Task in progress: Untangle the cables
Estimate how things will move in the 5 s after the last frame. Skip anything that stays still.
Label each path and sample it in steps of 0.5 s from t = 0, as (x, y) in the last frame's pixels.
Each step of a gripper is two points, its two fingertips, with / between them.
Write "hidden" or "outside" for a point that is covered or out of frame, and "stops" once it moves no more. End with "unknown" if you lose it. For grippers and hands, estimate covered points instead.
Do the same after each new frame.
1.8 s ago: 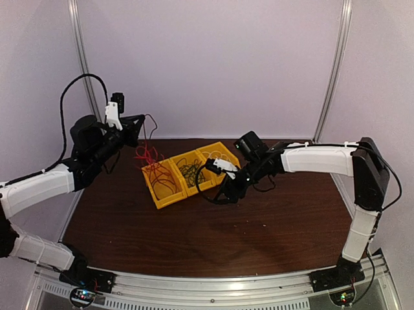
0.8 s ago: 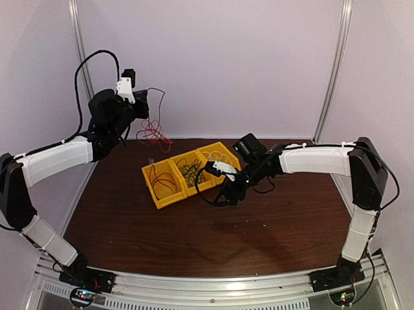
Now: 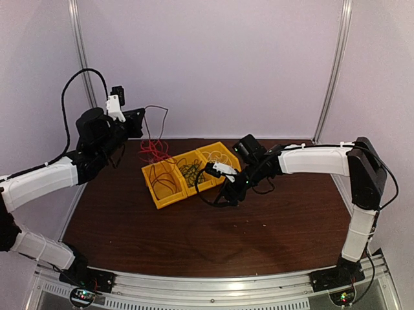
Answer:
red cable: (156, 143) (159, 159) (162, 172) (164, 178) (164, 177) (162, 174) (160, 175) (159, 180) (160, 177) (161, 164) (161, 154)
robot's left gripper: (144, 111)/(144, 111) (147, 129)/(147, 129) (149, 138)/(149, 138) (152, 150)/(152, 150) (149, 136)/(150, 136) (149, 148)/(150, 148) (150, 153)/(150, 153) (149, 154)/(149, 154) (151, 161)/(151, 161) (152, 129)/(152, 129) (153, 110)/(153, 110)
robot's right gripper: (215, 204)/(220, 193) (215, 205)/(220, 194) (216, 206)/(220, 195) (216, 206)/(220, 195) (205, 217)/(207, 205) (181, 205)/(183, 198) (171, 196)/(174, 191) (167, 180)/(170, 176) (169, 179)/(172, 174) (207, 169)/(210, 160) (219, 176)/(223, 167)

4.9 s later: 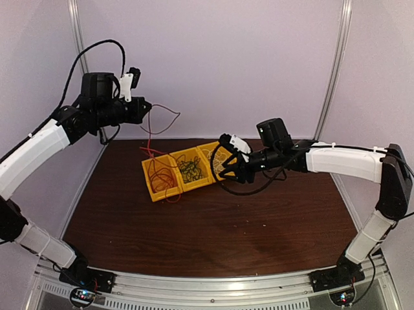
red cable: (161, 152) (161, 164) (162, 171) (165, 179) (168, 183) (168, 183) (168, 184) (166, 180) (166, 176) stops
robot's left gripper: (151, 108)/(151, 108) (157, 132)/(157, 132) (156, 143)/(156, 143) (158, 159)/(158, 159) (162, 168)/(163, 168) (156, 152)/(165, 154) (164, 184)/(176, 193) (173, 200)/(179, 214) (175, 196)/(177, 201) (169, 172)/(170, 173) (169, 169)/(169, 169)
robot's right gripper: (219, 176)/(223, 167) (220, 177)/(223, 168) (222, 178)/(225, 169) (223, 180)/(227, 171) (223, 182)/(226, 174) (223, 182)/(226, 174) (223, 182)/(226, 174) (233, 177)/(236, 170) (236, 174)/(239, 167) stops

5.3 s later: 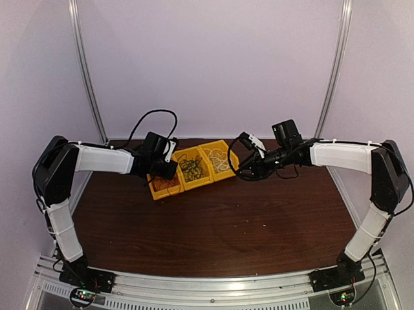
red cable: (166, 177) (166, 176) (166, 176) (166, 176) (165, 176) (164, 173) (164, 163) (161, 168) (156, 158) (155, 142) (161, 124)
robot's left gripper: (172, 168)/(172, 168) (165, 174)/(169, 176) (164, 122)/(179, 125) (163, 150)/(172, 151) (161, 158)/(167, 160) (161, 168)/(161, 169) (155, 150)/(155, 150) (146, 156)/(147, 156) (143, 144)/(144, 144) (140, 114)/(141, 114) (154, 109)/(154, 109)
robot's right gripper: (236, 173)/(239, 167) (237, 173)/(240, 167) (237, 173)/(240, 167) (237, 175)/(240, 169) (237, 178)/(239, 173) (236, 179)/(239, 174) (236, 180)/(239, 175) (236, 180)/(239, 175) stops

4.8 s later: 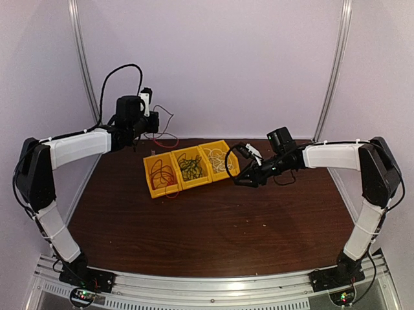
red cable: (162, 130) (159, 112) (163, 146) (166, 162) (167, 165) (169, 168) (171, 148) (175, 127) (176, 131) stops
robot's left gripper: (154, 115)/(155, 116) (146, 97)/(147, 97) (153, 139)/(154, 139) (154, 153)/(155, 153) (158, 159)/(159, 159) (157, 167)/(158, 167) (156, 127)/(157, 126) (165, 110)/(166, 110) stops
robot's right gripper: (235, 183)/(238, 178) (235, 187)/(237, 182) (234, 186)/(237, 182) (235, 187)/(237, 182) (235, 187)/(237, 183) (235, 188)/(237, 183) (235, 185)/(239, 177) (212, 121)/(218, 110) (194, 126)/(200, 117) (197, 124)/(204, 117) (195, 126)/(199, 120)

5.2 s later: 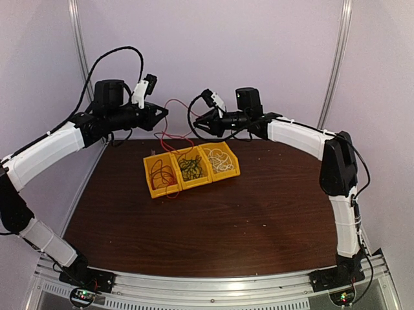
yellow three-compartment bin: (191, 168) (191, 168) (191, 168) (193, 167) (195, 166) (197, 166) (198, 165) (199, 165) (209, 173) (230, 193) (241, 205)
red cable: (176, 131) (174, 139) (167, 157) (167, 165) (169, 169) (172, 171) (175, 170) (176, 169) (183, 172) (199, 192) (204, 205)
red cable: (164, 176) (164, 176) (164, 176) (166, 176) (168, 175) (171, 175) (173, 176) (173, 176) (182, 183) (200, 204) (209, 217)
dark green cable: (190, 167) (190, 167) (190, 167) (192, 167) (194, 166) (196, 165) (197, 165) (197, 165) (208, 172) (229, 193) (239, 205)
white cable: (219, 160) (219, 160) (219, 160) (220, 158) (222, 157) (223, 156) (224, 156) (224, 156) (237, 164) (261, 186) (274, 199)
robot's left gripper: (167, 112)/(167, 113) (164, 127)/(164, 127) (161, 143)/(161, 143) (152, 150)/(152, 150) (159, 160)/(159, 160) (163, 156)/(163, 156) (166, 160)/(166, 160) (168, 161)/(168, 161) (171, 164)/(172, 164) (197, 181)/(197, 181) (194, 188)/(194, 188)
robot's right gripper: (195, 124)/(197, 122) (183, 143)/(183, 143) (167, 160)/(167, 160) (169, 165)/(169, 165) (162, 174)/(164, 173) (169, 179)/(179, 173) (192, 174)/(201, 165) (200, 183)/(205, 171) (200, 191)/(202, 178) (234, 232)/(233, 218) (242, 227)/(239, 208)

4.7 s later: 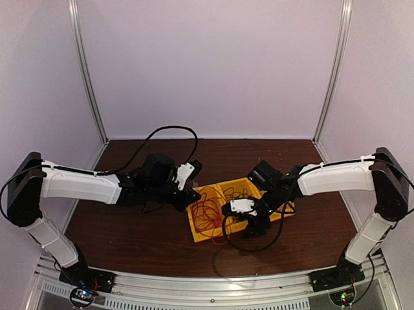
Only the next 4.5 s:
red cable: (208, 207) (201, 202) (201, 201) (204, 201) (206, 202) (208, 210) (208, 212) (213, 210) (216, 208) (215, 207)
red cable: (209, 217) (209, 217) (209, 217) (209, 217) (209, 217) (209, 217) (209, 217) (216, 215) stops
dark green cable: (239, 205) (239, 205) (239, 205) (239, 205) (239, 205) (239, 205) (239, 205) (245, 202) stops
robot's left gripper: (199, 196)/(199, 197) (191, 179)/(191, 180) (188, 181)/(188, 181) (188, 178)/(188, 179) (203, 178)/(203, 178) (202, 192)/(202, 192) (188, 192)/(200, 195) (158, 202)/(174, 203) (140, 191)/(156, 191) (131, 169)/(160, 170)
robot's right gripper: (242, 237)/(240, 220) (238, 223)/(237, 205) (223, 200)/(228, 185) (219, 198)/(219, 198) (212, 208)/(212, 208) (211, 208)/(211, 208) (207, 212)/(207, 212) (205, 212)/(207, 209) (215, 202)/(222, 192) (267, 131)/(287, 120)

